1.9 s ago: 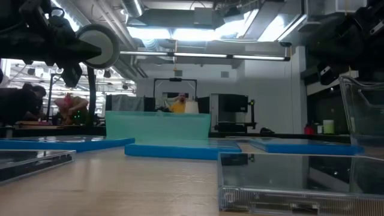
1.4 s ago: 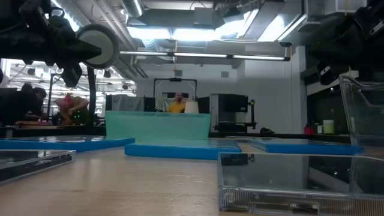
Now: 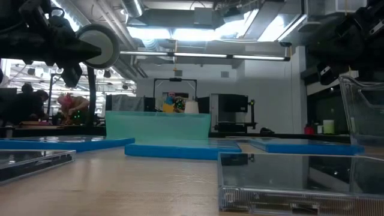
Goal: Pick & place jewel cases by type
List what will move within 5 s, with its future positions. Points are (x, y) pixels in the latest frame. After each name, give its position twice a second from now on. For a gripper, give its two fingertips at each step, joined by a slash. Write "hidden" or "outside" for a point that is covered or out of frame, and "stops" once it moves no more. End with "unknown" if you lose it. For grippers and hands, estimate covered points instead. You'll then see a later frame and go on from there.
robot's left gripper: (102, 53)/(102, 53) (100, 51)/(100, 51) (108, 60)/(108, 60) (108, 58)/(108, 58) (109, 56)/(109, 56) outside (135, 16)/(135, 15) (134, 59)/(134, 57) (132, 86)/(134, 80) (142, 111)/(149, 98) (141, 145)/(153, 132)
robot's right gripper: (310, 49)/(309, 51) (309, 46)/(308, 47) (305, 37)/(304, 38) (303, 40)/(302, 41) (305, 38)/(304, 40) outside (250, 28)/(250, 28) (250, 96)/(250, 96) (253, 137)/(253, 137) (247, 146)/(246, 146) (244, 146)/(244, 146)

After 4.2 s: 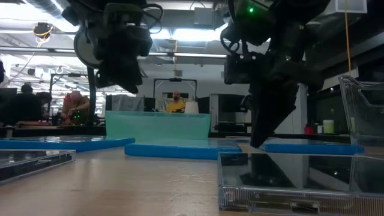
blue plastic disc case: (183, 149) (184, 149) (185, 149) (193, 149) (191, 137) (187, 126) (183, 118) (175, 102) (171, 53) (167, 12) (167, 8)
robot's left gripper: (136, 93)/(140, 84) (138, 129)/(147, 116) (148, 148)/(161, 135) (157, 147)/(170, 134) (161, 145)/(173, 131) (177, 124)/(189, 107) (176, 120)/(177, 118) (170, 87)/(171, 86) (165, 25)/(166, 25) outside outside
robot's right gripper: (252, 145)/(252, 145) (244, 146)/(244, 146) (245, 147)/(245, 147) (246, 147)/(246, 147) (248, 156)/(248, 156) (239, 154)/(239, 154) (241, 150)/(241, 150) (246, 90)/(246, 90) (244, 53)/(244, 53) (234, 38)/(234, 38) (232, 37)/(232, 37)

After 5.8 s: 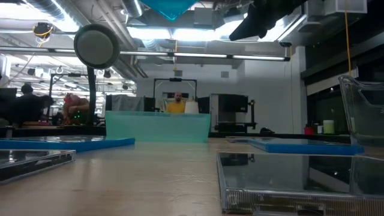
blue plastic disc case: (167, 0) (165, 1) (182, 0) hidden hidden (180, 6) (161, 30) (157, 62) (155, 84) (152, 97) (151, 105)
robot's left gripper: outside outside outside outside outside outside (155, 30)/(156, 29) (155, 61)/(156, 61) (149, 75)/(149, 74) (147, 92)/(147, 92) (143, 98)/(143, 98)
robot's right gripper: (230, 37)/(230, 38) (230, 37)/(230, 37) (231, 36)/(231, 36) (231, 35)/(230, 36) (231, 31)/(231, 32) (235, 37)/(235, 37) (240, 44)/(240, 44) (242, 48)/(241, 49) (243, 52)/(243, 52) stops

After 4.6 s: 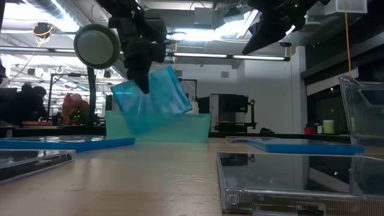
blue plastic disc case: (152, 100) (151, 106) (152, 108) (151, 120) (149, 131) (149, 138) stops
robot's left gripper: (147, 94)/(147, 94) (144, 97)/(144, 97) (148, 102)/(148, 101) (148, 106)/(146, 105) (154, 106)/(151, 107) (181, 73)/(182, 72) (190, 23)/(194, 16) outside (92, 13)/(92, 13) (42, 80)/(42, 80) (27, 102)/(27, 102)
robot's right gripper: (244, 53)/(244, 53) (244, 53)/(244, 53) (246, 54)/(245, 54) (245, 55)/(245, 55) (245, 55)/(245, 55) (245, 55)/(245, 55) (245, 55)/(245, 55) (240, 46)/(240, 46) (228, 21)/(227, 21) (203, 54)/(203, 54) (197, 118)/(197, 118)

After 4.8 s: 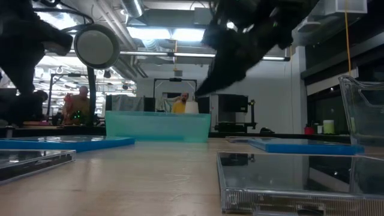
blue plastic disc case: (62, 143) (62, 143) (62, 143) (82, 145) (112, 147) (128, 148) (128, 148) (131, 148) (131, 148) (148, 148) (165, 148)
robot's left gripper: (28, 95)/(28, 95) (25, 121)/(25, 121) (30, 136)/(30, 136) (58, 145)/(58, 145) (97, 142)/(97, 142) (85, 146)/(85, 145) (68, 142)/(68, 142) (114, 126)/(114, 126) (75, 133)/(75, 133) (56, 154)/(56, 154) (111, 138)/(111, 137)
robot's right gripper: (195, 97)/(195, 97) (199, 125)/(199, 125) (200, 126)/(200, 126) (202, 128)/(202, 128) (209, 133)/(209, 133) (224, 142)/(224, 142) (222, 150)/(222, 150) stops

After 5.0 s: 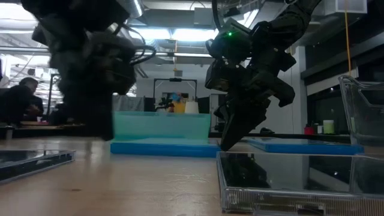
blue plastic disc case: (165, 148) (165, 148) (165, 148) (166, 148) (172, 148) (172, 147) (172, 143) (172, 138) (181, 116) (176, 118) (173, 123)
robot's left gripper: (111, 138)/(111, 137) (122, 131)/(122, 131) (127, 134)/(132, 129) (132, 146)/(146, 135) (141, 149)/(156, 137) (146, 140)/(160, 127) (146, 136)/(160, 122) (150, 124)/(163, 109) (170, 96)/(181, 77) (164, 109)/(173, 98) (161, 112)/(163, 109)

